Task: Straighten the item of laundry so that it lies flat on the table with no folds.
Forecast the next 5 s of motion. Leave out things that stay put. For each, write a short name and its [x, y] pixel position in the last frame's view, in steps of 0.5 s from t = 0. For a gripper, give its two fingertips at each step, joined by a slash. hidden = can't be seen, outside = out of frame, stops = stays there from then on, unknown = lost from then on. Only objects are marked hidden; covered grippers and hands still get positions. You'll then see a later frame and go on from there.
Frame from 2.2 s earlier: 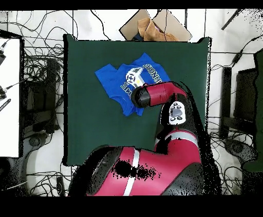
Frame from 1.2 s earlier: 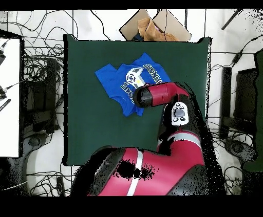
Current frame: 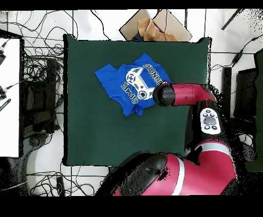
gripper: [170, 89]/[170, 89] [167, 92]/[167, 92] [167, 92]/[167, 92] [167, 91]/[167, 91] [167, 91]/[167, 91] [167, 91]/[167, 91] [168, 89]/[168, 89] [170, 84]/[170, 84] [172, 80]/[172, 80] [175, 79]/[175, 79] [176, 79]/[176, 79]

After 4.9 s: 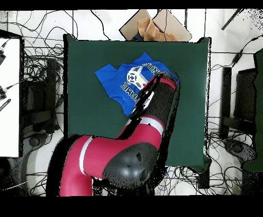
gripper: [176, 79]/[176, 79] [180, 79]/[180, 79] [187, 80]/[187, 80] [180, 78]/[180, 78] [162, 83]/[162, 83] [148, 94]/[148, 94] [138, 96]/[138, 96] [133, 96]/[133, 96] [133, 100]/[133, 100] [132, 100]/[132, 100] [125, 103]/[125, 103]

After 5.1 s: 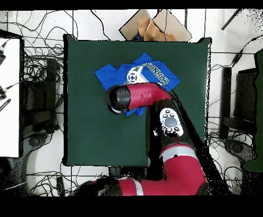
blue printed T-shirt: [138, 82] [138, 82] [138, 82] [138, 82] [138, 82] [138, 82] [138, 83] [138, 83] [138, 83] [137, 88] [135, 97]
gripper: [126, 103]/[126, 103] [126, 109]/[127, 110] [128, 107]/[134, 111] [136, 103]/[142, 108] [133, 108]/[139, 112] [133, 111]/[139, 115] [134, 110]/[140, 113] [137, 110]/[137, 110] [137, 111]/[137, 111] [133, 115]/[133, 115] [126, 130]/[126, 130]

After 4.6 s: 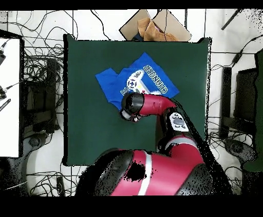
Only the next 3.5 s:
blue printed T-shirt: [136, 89] [134, 99] [134, 105] [136, 106] [137, 105] [137, 104] [136, 102] [134, 101]
gripper: [132, 117]/[132, 117] [125, 132]/[125, 132] [130, 138]/[130, 138] [141, 134]/[141, 134] [146, 132]/[146, 132] [136, 125]/[136, 125] [122, 115]/[122, 115] [116, 111]/[116, 111]

